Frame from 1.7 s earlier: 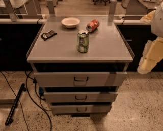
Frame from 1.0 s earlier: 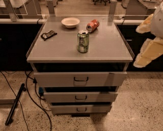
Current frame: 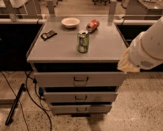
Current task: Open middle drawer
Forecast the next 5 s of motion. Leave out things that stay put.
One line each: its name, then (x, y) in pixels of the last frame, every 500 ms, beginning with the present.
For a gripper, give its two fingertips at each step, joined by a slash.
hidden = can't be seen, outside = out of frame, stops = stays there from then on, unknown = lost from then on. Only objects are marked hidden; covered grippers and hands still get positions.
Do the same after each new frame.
robot gripper: (119, 64)/(118, 69) (109, 83)/(108, 87) (106, 90)/(105, 94) (107, 92)/(107, 97) (107, 93)/(106, 97) (106, 93)/(105, 96) (105, 94)/(104, 97) (105, 95)/(104, 98) (105, 96)/(104, 99) (105, 96)/(104, 99) (104, 97)/(104, 100)

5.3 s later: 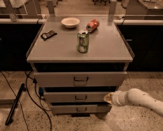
robot gripper: (104, 97)/(104, 100) (103, 97)/(102, 100) (101, 96)/(100, 99) (99, 94)/(98, 99) (98, 92)/(97, 100) (98, 92)/(97, 100) (98, 91)/(97, 99) (98, 91)/(97, 98) (98, 90)/(97, 97) (98, 90)/(97, 96) (98, 91)/(97, 96)

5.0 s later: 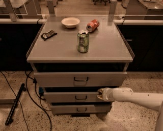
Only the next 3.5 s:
gray drawer with black handle: (81, 96) (81, 97) (81, 98) (81, 99) (81, 100) (81, 102) (81, 104) (81, 105)
robot gripper: (98, 91)/(97, 96) (98, 92)/(97, 97) (98, 93)/(98, 98) (99, 93)/(98, 98) (99, 95)/(98, 100) (99, 99)/(99, 104) (99, 102)/(99, 106) (99, 103)/(99, 108)

